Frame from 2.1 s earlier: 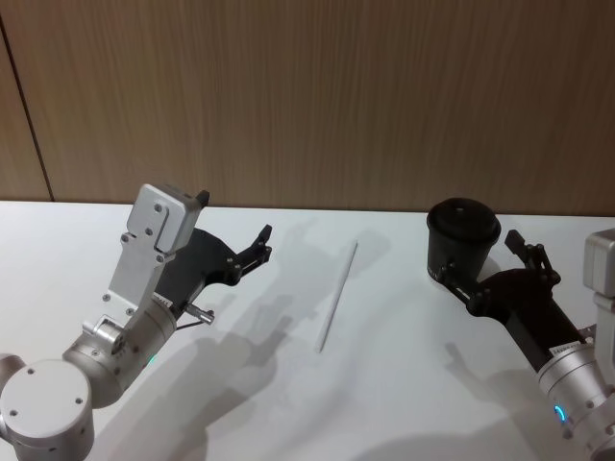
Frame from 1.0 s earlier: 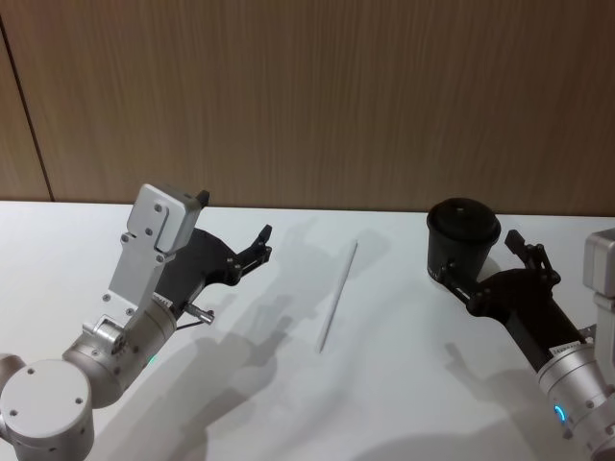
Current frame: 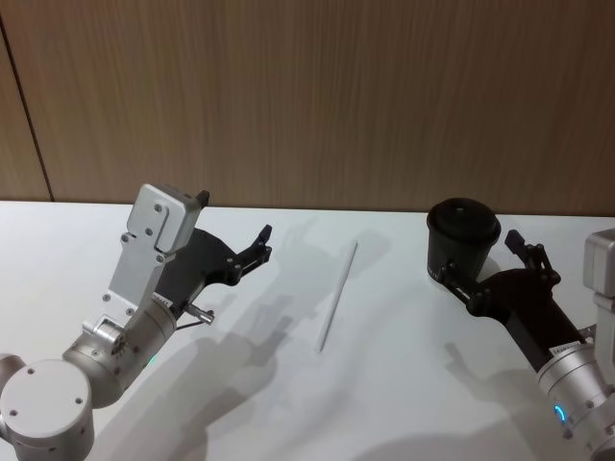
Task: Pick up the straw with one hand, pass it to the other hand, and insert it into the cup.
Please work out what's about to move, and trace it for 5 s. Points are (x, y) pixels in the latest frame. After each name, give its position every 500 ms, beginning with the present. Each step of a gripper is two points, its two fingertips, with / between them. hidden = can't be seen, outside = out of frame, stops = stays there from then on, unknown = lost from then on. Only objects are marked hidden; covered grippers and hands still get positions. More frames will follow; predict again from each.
robot's left gripper: (206, 193)/(266, 228) (209, 198)/(269, 232) (219, 225)/(279, 255) (222, 249)/(281, 275) (234, 273)/(289, 298) (270, 279)/(324, 307) (289, 281)/(343, 310) (291, 284)/(347, 313) (297, 290)/(352, 318) (298, 297)/(352, 321) (298, 302)/(352, 324)

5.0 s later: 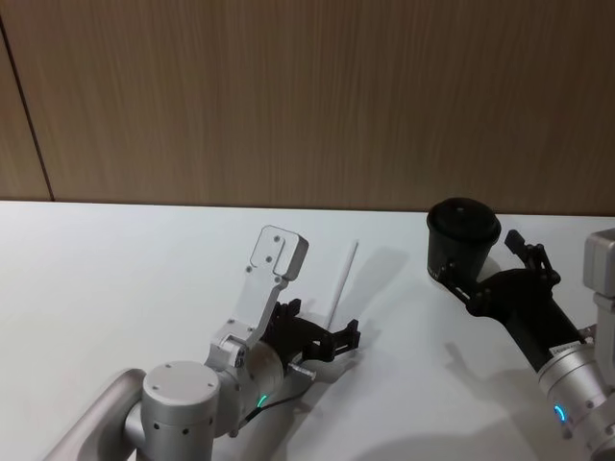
robot's left gripper: (298, 302)/(352, 324) (294, 308)/(348, 328) (294, 312)/(348, 332) (298, 316)/(341, 331) (300, 319)/(338, 332) (302, 320)/(335, 332) (305, 322)/(332, 332) (307, 324)/(330, 331) (310, 325)/(327, 331) (313, 327)/(325, 331) (315, 328)/(323, 331)

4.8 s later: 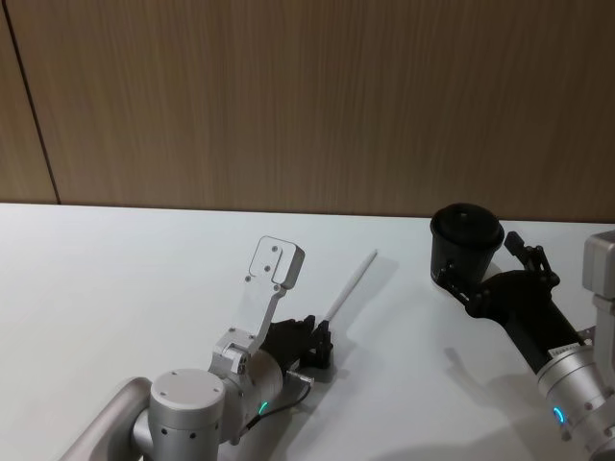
white straw: (343, 298) (341, 297) (341, 297) (341, 297) (343, 295) (351, 285) (360, 265) (368, 237) (377, 210) (389, 191) (403, 179)
robot's left gripper: (314, 328)/(324, 331) (316, 329)/(321, 331) (317, 329)/(320, 331) (316, 329)/(319, 330) (316, 328)/(319, 329) (320, 322)/(323, 323) (331, 295)/(334, 296) (333, 273)/(336, 275) (337, 252)/(340, 254) (355, 232)/(359, 234) (363, 225)/(367, 227)

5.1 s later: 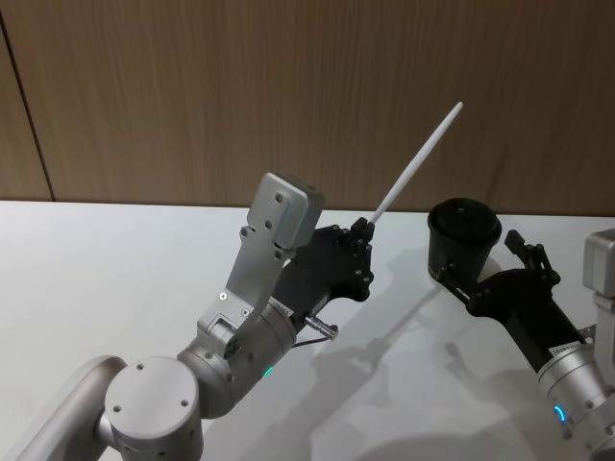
robot's right gripper: (444, 250)/(510, 234) (444, 250)/(510, 234) (444, 250)/(510, 234) (444, 250)/(510, 234) (444, 250)/(510, 234) (444, 250)/(510, 234) (444, 250)/(510, 234) (444, 250)/(510, 234) (444, 250)/(510, 234) (444, 250)/(510, 234) (447, 237)/(512, 222)

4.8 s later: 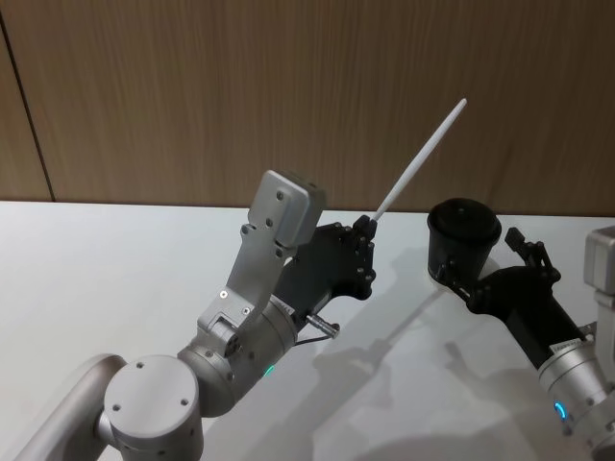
robot's right gripper: (444, 247)/(510, 232) (450, 219)/(514, 205) (453, 198)/(509, 190) (448, 173)/(492, 176) (424, 159)/(463, 170) (395, 152)/(433, 166) (383, 145)/(420, 161) (385, 142)/(421, 160) (394, 145)/(415, 155) (404, 150)/(410, 153) (408, 152)/(410, 153)

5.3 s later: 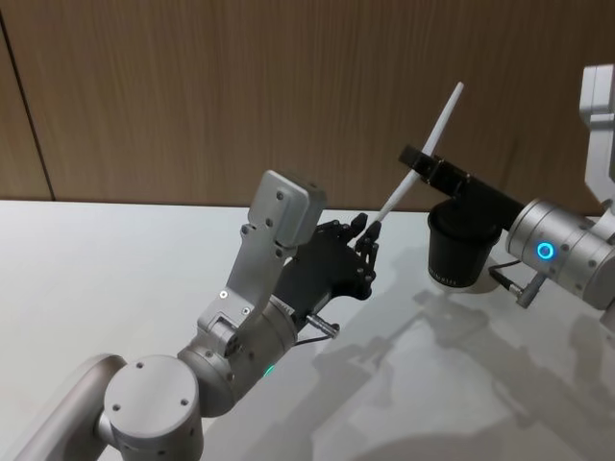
white straw: (415, 172) (419, 166) (441, 141) (473, 102) (484, 87) (479, 92) (475, 100) (475, 112) (472, 124) (469, 134) (460, 160)
robot's left gripper: (365, 219)/(374, 224) (354, 209)/(390, 230) (340, 202)/(403, 240) stops
robot's right gripper: (406, 152)/(407, 153) (410, 143)/(412, 144) (436, 113)/(438, 113) (473, 70)/(475, 70) (482, 52)/(485, 51) (472, 61)/(475, 60) (470, 75)/(473, 74) (470, 88)/(473, 87) (467, 100)/(469, 99) (465, 108)/(467, 108) (457, 115)/(470, 110)

